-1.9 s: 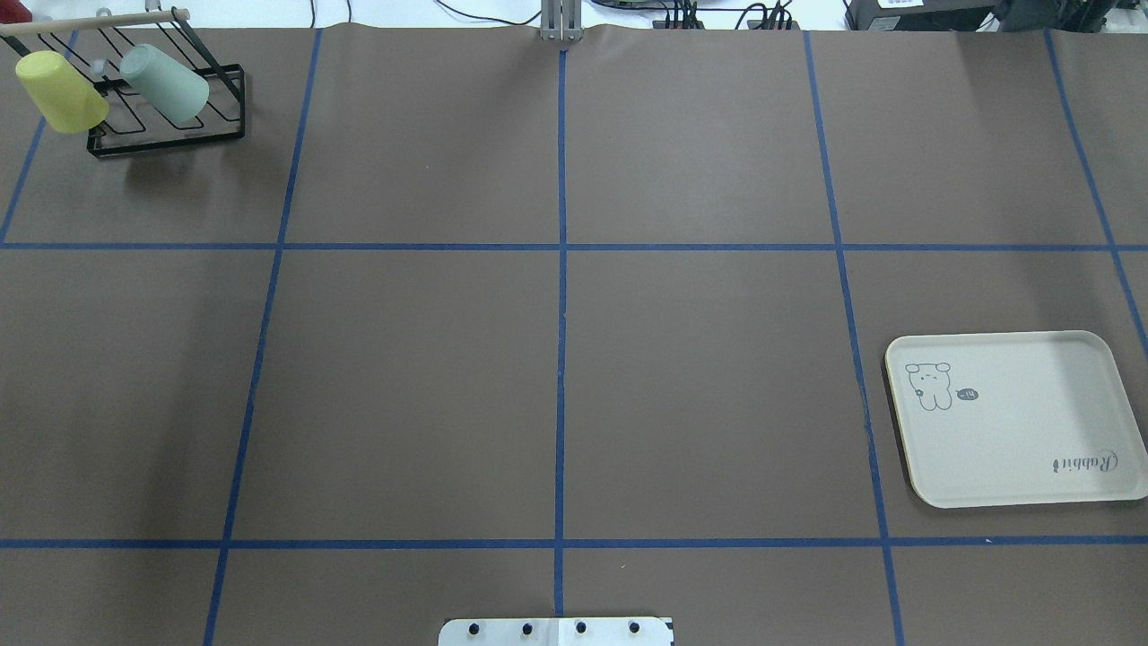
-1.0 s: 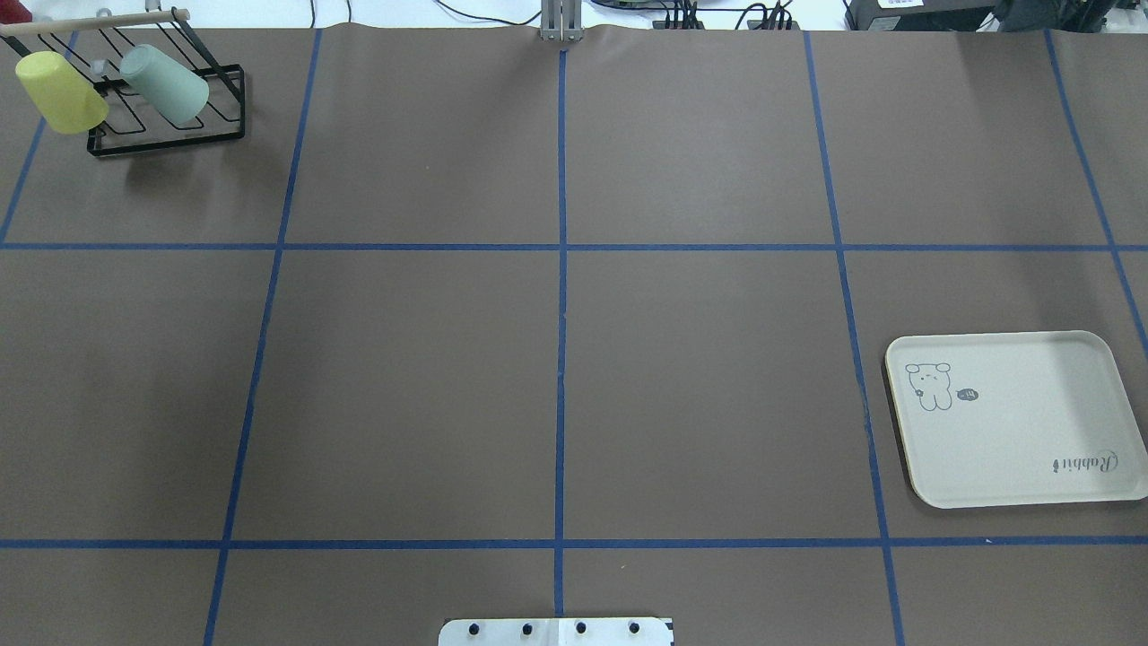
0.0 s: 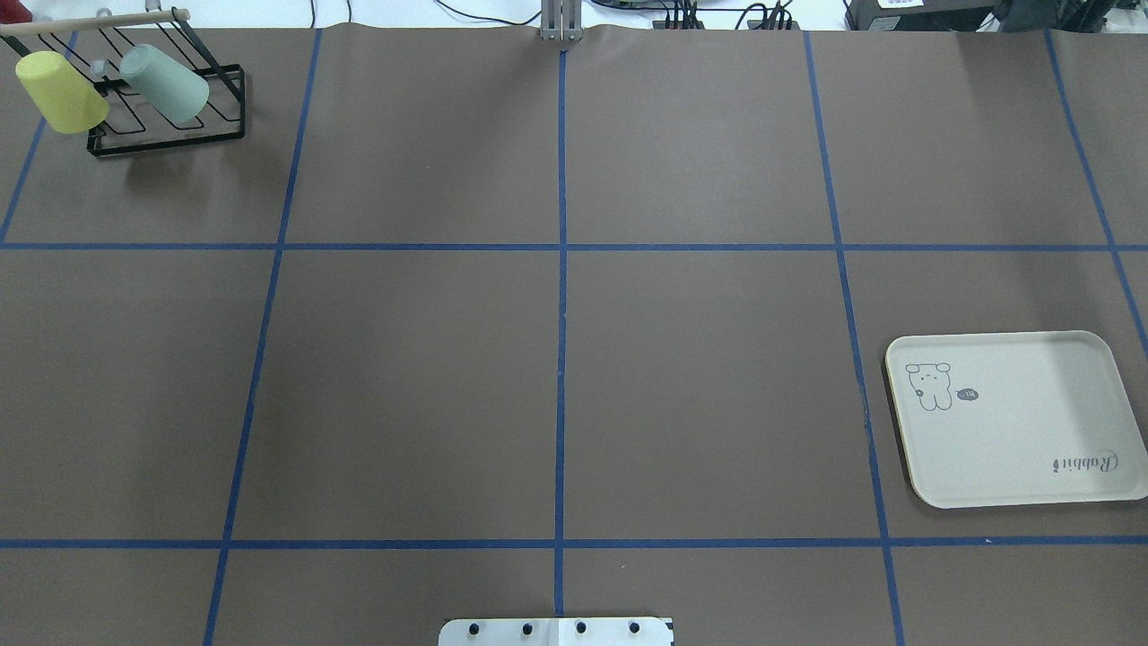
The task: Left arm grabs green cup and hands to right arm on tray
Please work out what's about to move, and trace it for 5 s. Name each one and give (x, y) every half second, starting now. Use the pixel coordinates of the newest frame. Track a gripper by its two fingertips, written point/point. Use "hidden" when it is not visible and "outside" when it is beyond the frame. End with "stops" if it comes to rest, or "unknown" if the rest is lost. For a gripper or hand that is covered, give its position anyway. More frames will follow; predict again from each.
robot's left gripper: outside outside/(51, 52) (18, 63)/(94, 43) (66, 91)/(138, 68) (105, 96)/(171, 73) (113, 97)/(178, 74) (121, 92)/(185, 69) (114, 88)/(177, 64) (118, 72)/(181, 48) stops

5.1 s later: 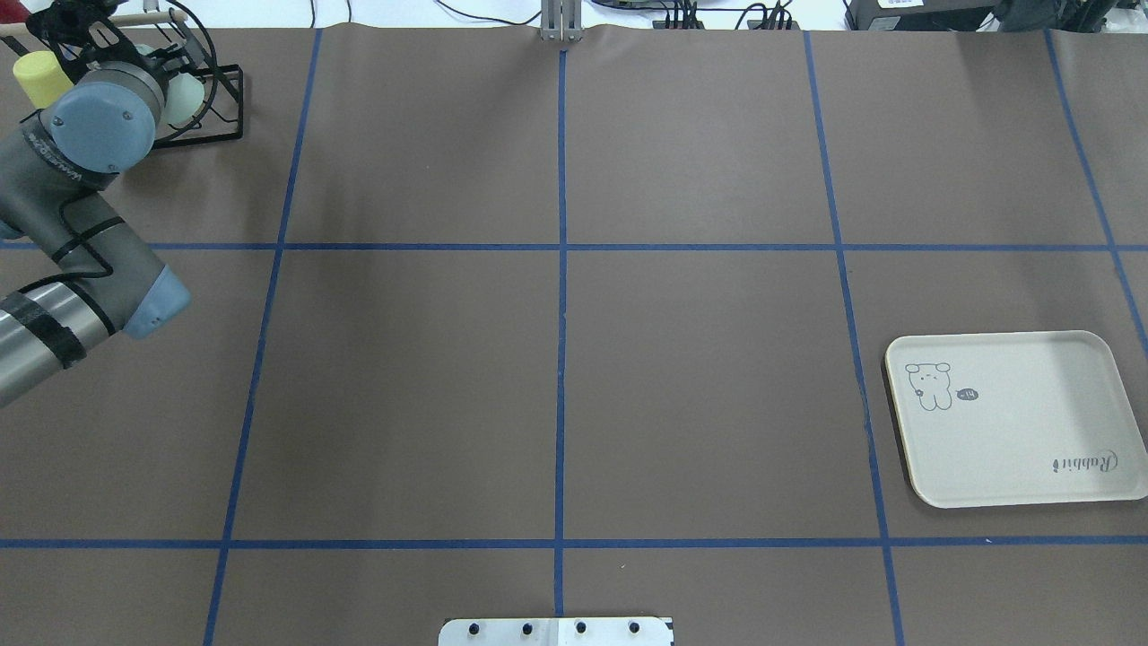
pale green cup: (163, 84) (163, 84) (164, 84) (165, 83) (167, 68) (156, 51) (120, 34) (83, 16) (81, 12) (180, 42) (301, 92)
robot's left gripper: (115, 73)/(178, 50) (117, 75)/(179, 51) (117, 77)/(178, 54) (123, 74)/(173, 55) (130, 55)/(175, 37) (111, 42)/(159, 25) (50, 19)/(103, 3) outside outside (126, 23)/outside (268, 98)/(291, 51)
robot's right gripper: outside outside outside outside outside outside outside outside outside (1002, 106)/(1052, 118) (841, 116)/(883, 141)

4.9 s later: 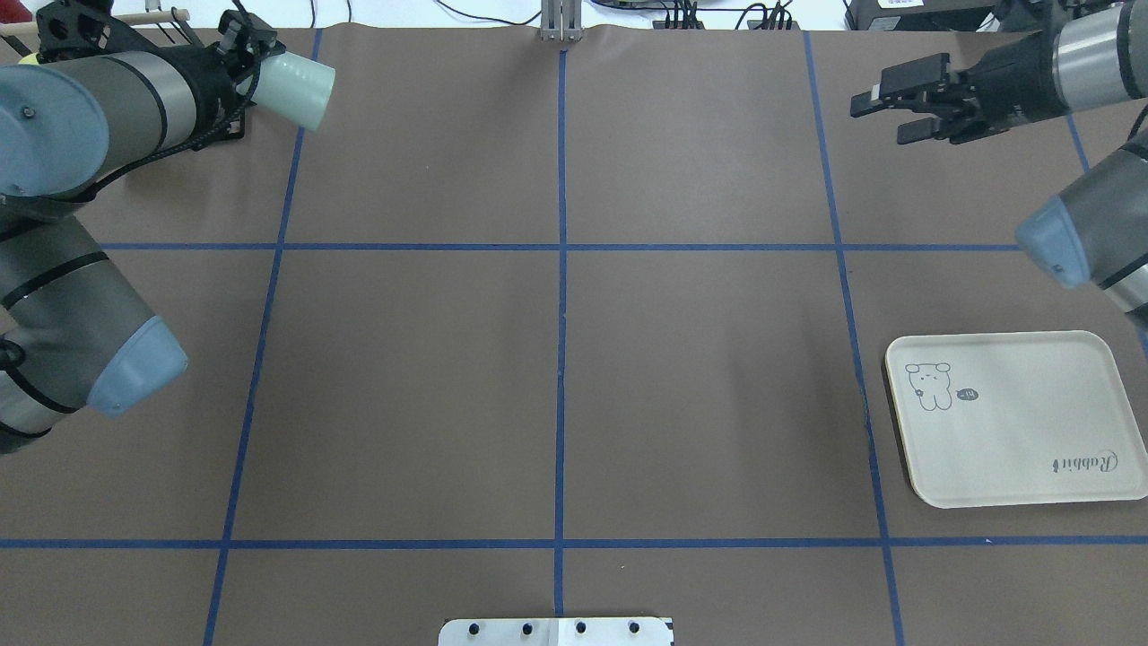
pale green cup: (291, 88) (378, 123) (445, 155) (467, 182) (478, 185) (486, 191) (490, 204) (495, 205) (503, 214) (508, 227) (508, 230)
robot's left gripper: (252, 91)/(277, 45) (369, 144)/(388, 88) (420, 180)/(437, 119) (439, 217)/(455, 155) (454, 217)/(464, 154) (459, 233)/(469, 171) (464, 245)/(474, 184) (468, 246)/(477, 185) (477, 255)/(486, 194) (482, 269)/(491, 207) (483, 273)/(493, 212)
robot's right gripper: (858, 112)/(901, 137) (734, 137)/(772, 171) (638, 187)/(664, 222) (610, 203)/(631, 238) (592, 223)/(614, 255) (588, 220)/(610, 251) (577, 219)/(598, 251) (566, 235)/(588, 263) (562, 235)/(583, 262) (562, 228)/(583, 255) (559, 223)/(580, 250)

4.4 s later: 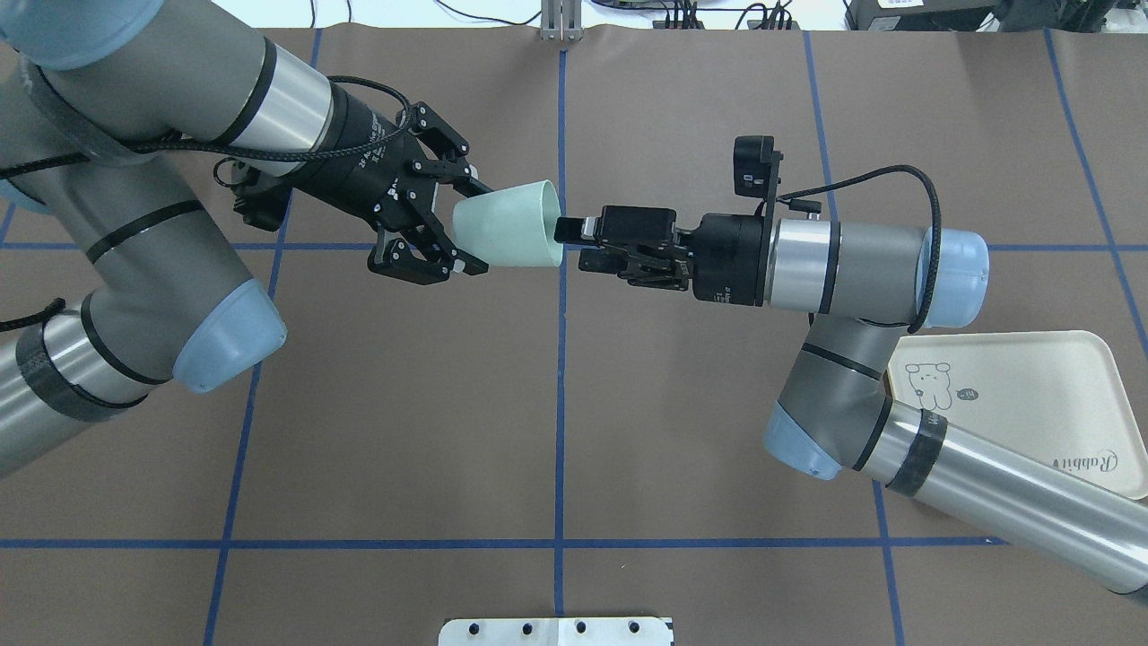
pale green cup: (508, 226) (508, 229) (509, 233) (509, 235) (508, 236) (506, 237) (508, 235) (514, 234) (548, 216) (622, 186) (743, 149)
robot's left gripper: (482, 267)/(492, 206) (483, 272)/(492, 211) (482, 276)/(492, 214) (484, 276)/(493, 214) (483, 276)/(492, 215) (482, 277)/(491, 217) (482, 277)/(492, 216) (483, 281)/(495, 211) (475, 289)/(492, 201) (472, 287)/(490, 198) (447, 279)/(482, 193)
robot's right gripper: (561, 229)/(583, 256) (561, 224)/(582, 251) (551, 226)/(573, 252) (533, 224)/(552, 246) (531, 227)/(547, 245) (530, 233)/(540, 244) (532, 238)/(537, 243) (537, 241)/(539, 243) (552, 234)/(553, 236) (645, 192)/(646, 194) (776, 151)/(777, 151)

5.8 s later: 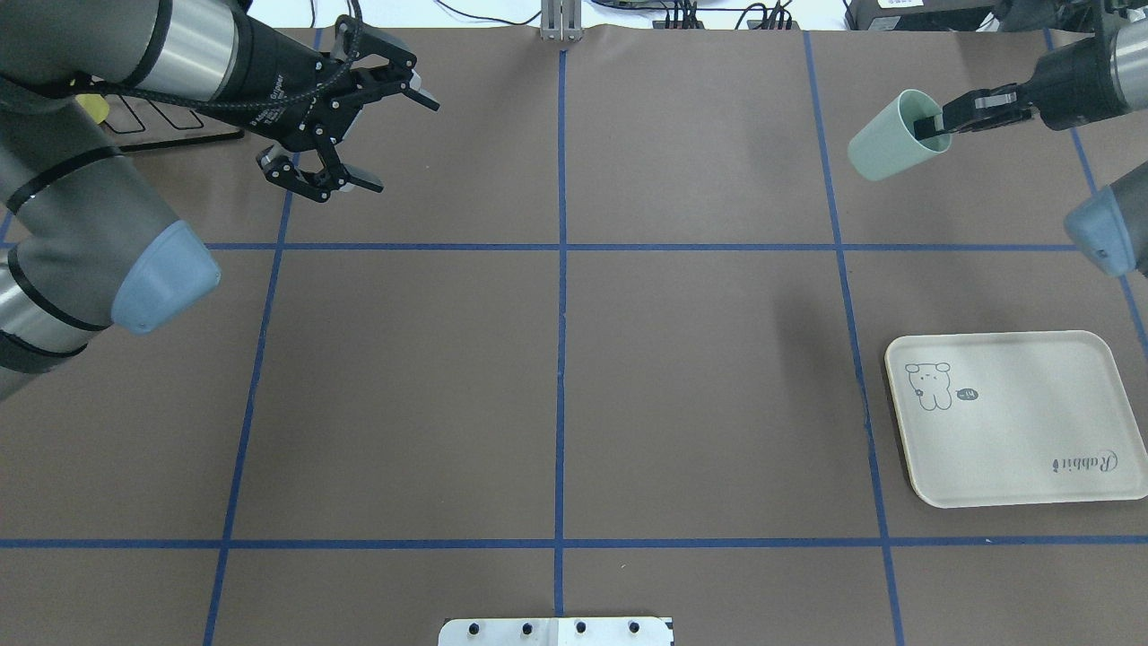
pale green cup: (899, 136) (971, 175) (1017, 241) (1041, 310) (1057, 355) (1053, 379) stops
robot's left gripper: (382, 183)/(432, 110) (285, 130)/(341, 74) (175, 120)/(245, 79) (124, 142)/(198, 106) (112, 156)/(186, 120) (106, 161)/(180, 125) (97, 168)/(172, 132) (81, 171)/(157, 139) outside/(72, 158) outside outside
robot's right gripper: (918, 135)/(920, 135) (991, 172)/(993, 171) (1036, 234)/(1038, 233) (1057, 310)/(1060, 309) (1074, 349)/(1077, 348) (1068, 372)/(1071, 371) (1050, 385)/(1081, 369) (1066, 377)/(1117, 356) (1122, 331)/outside outside outside

